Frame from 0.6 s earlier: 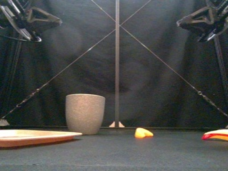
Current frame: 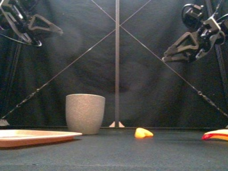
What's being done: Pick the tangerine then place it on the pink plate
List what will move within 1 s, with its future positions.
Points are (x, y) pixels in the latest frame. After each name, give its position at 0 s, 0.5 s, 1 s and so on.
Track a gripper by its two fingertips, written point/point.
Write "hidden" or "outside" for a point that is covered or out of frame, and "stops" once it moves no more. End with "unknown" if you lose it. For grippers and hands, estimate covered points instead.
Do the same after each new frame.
left gripper: (63, 32)/(62, 34) (64, 35)/(63, 36) (64, 37)/(63, 38)
right gripper: (163, 59)/(164, 61) (144, 82)/(145, 84) (138, 112)/(146, 117)

